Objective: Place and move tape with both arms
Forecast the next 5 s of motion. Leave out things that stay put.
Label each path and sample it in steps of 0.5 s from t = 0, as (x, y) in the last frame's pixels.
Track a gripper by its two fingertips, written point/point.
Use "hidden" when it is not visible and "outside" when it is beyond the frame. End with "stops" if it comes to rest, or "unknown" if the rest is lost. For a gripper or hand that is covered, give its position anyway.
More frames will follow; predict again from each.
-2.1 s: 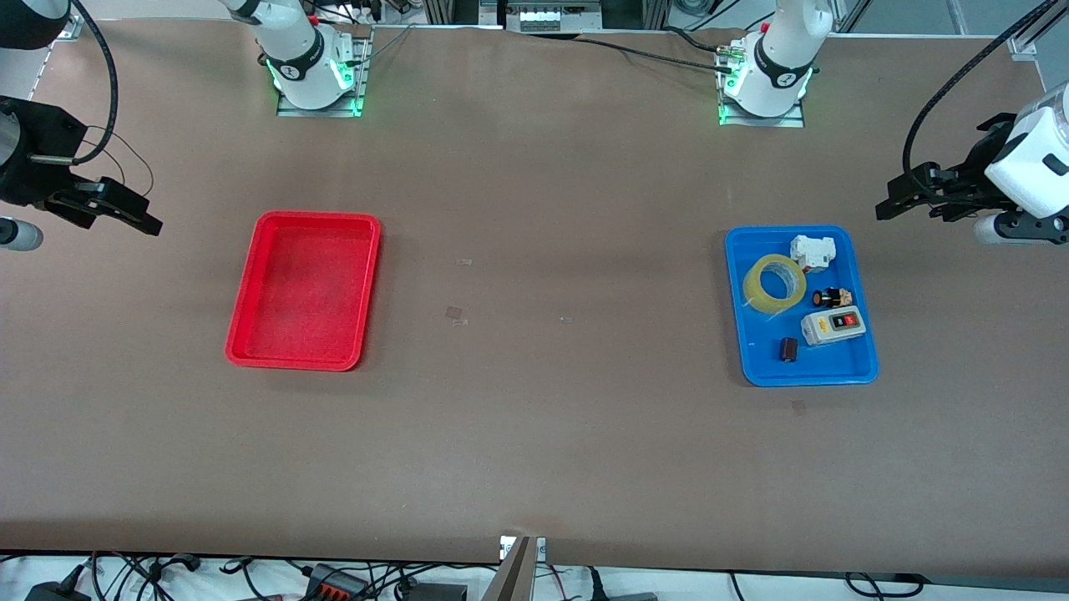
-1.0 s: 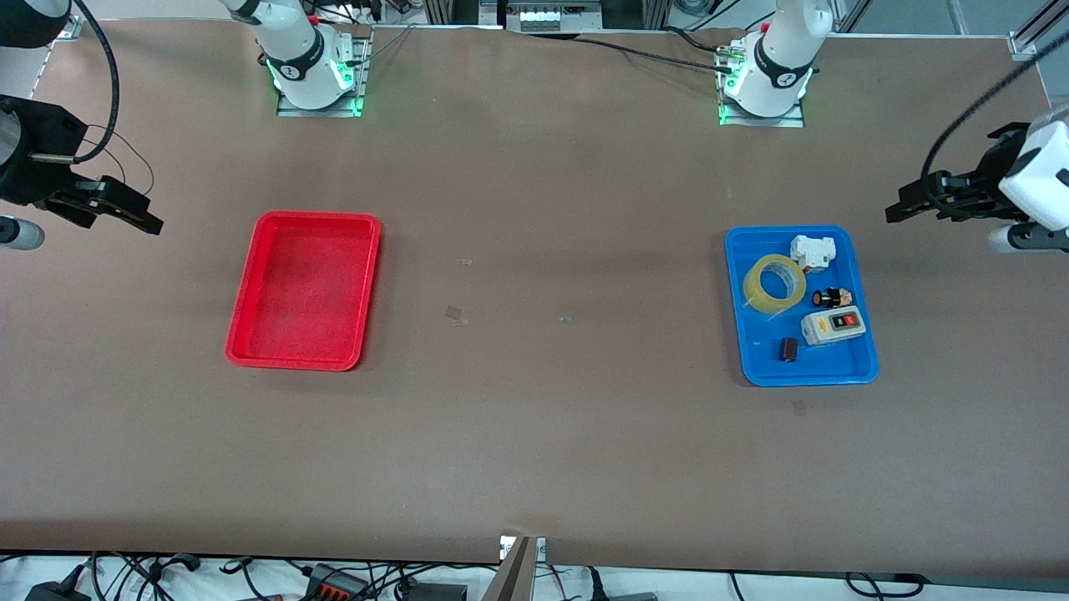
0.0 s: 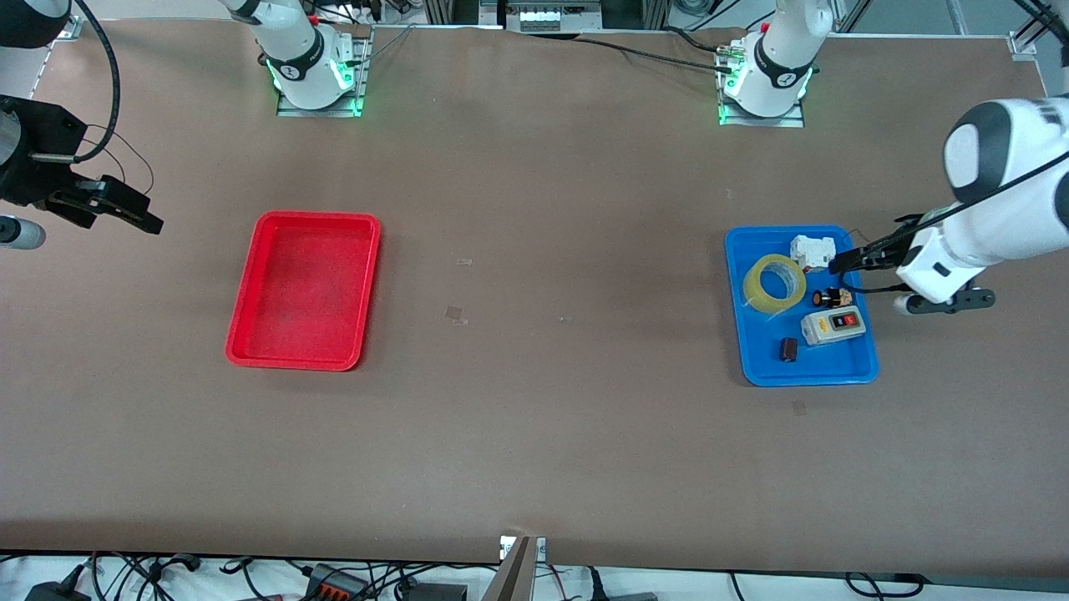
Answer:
yellow tape roll: (773, 284) (773, 284) (773, 284) (773, 284) (773, 284) (773, 284) (775, 285) (750, 281) (696, 272) (604, 263) (547, 268)
robot's left gripper: (835, 268)/(884, 263) (796, 278)/(840, 274) (779, 282)/(822, 279) (776, 278)/(817, 275) (766, 282)/(807, 279) (771, 282)/(799, 280) (787, 285)/(798, 284) (803, 283)/(816, 281) (709, 265)/(721, 262) (617, 254)/(629, 250) (560, 257)/(571, 252)

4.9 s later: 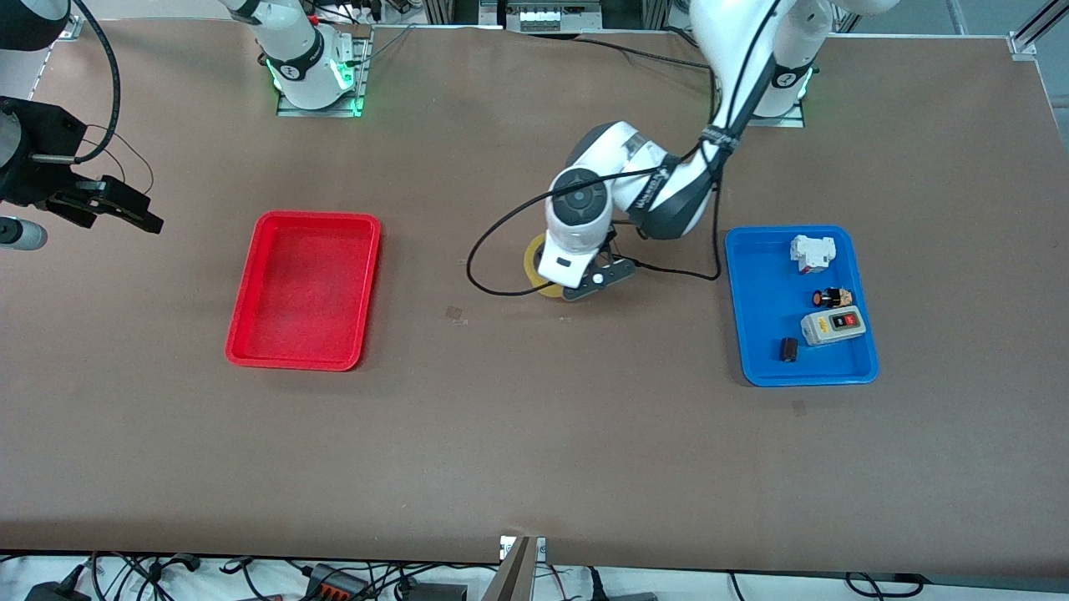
yellow tape roll: (555, 265) (522, 276) (519, 282) (519, 282) (519, 282) (519, 282) (519, 282) (519, 282) (518, 284) (497, 290) (441, 297)
robot's left gripper: (571, 256)/(582, 252) (533, 267)/(544, 262) (528, 271)/(546, 262) (521, 279)/(558, 261) (588, 286)/(631, 259) (698, 274)/(748, 249) (769, 263)/(822, 239) (849, 228)/(909, 219) (886, 197)/(954, 201) (887, 216)/(955, 221) (880, 196)/(947, 202)
robot's right gripper: (84, 216)/(148, 224) (84, 217)/(148, 224) (85, 217)/(150, 224) (119, 224)/(182, 228) (251, 246)/(310, 250) (374, 267)/(428, 267) (486, 272)/(532, 275) (517, 276)/(559, 278) (527, 288)/(555, 289) (533, 291)/(542, 292) (458, 300)/(469, 302)

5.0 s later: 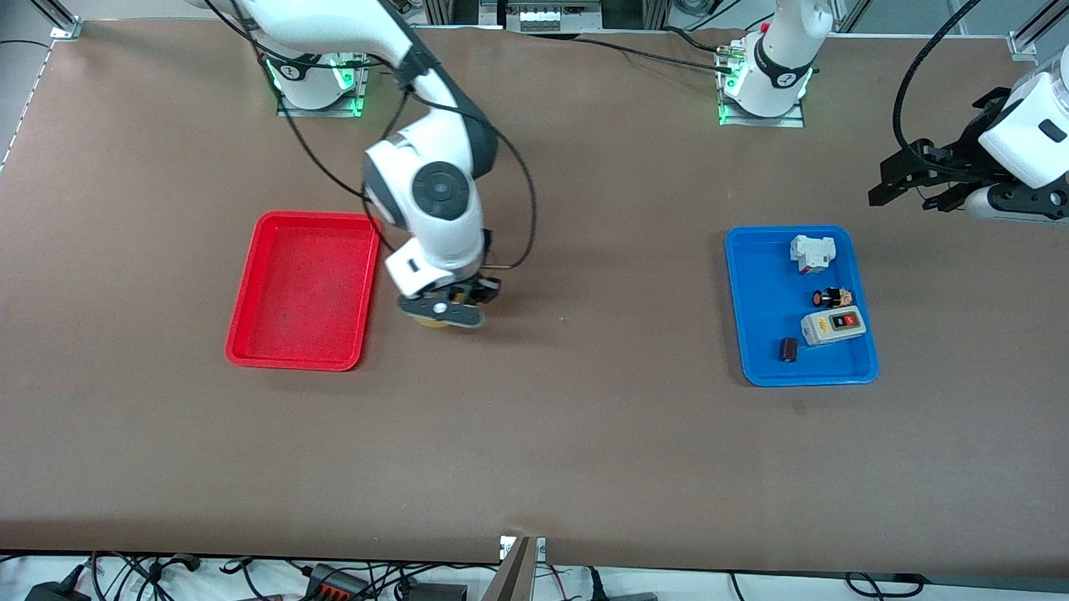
yellow tape roll: (438, 297) (336, 287) (297, 279) stops
robot's right gripper: (451, 300)/(462, 302) (348, 284)/(358, 285) (308, 276)/(318, 277) (316, 284)/(327, 284) (298, 288)/(334, 288) (234, 288)/(285, 293) (121, 246)/(183, 258) (63, 186)/(129, 201) (47, 186)/(112, 201) (59, 195)/(125, 204) (63, 195)/(129, 204)

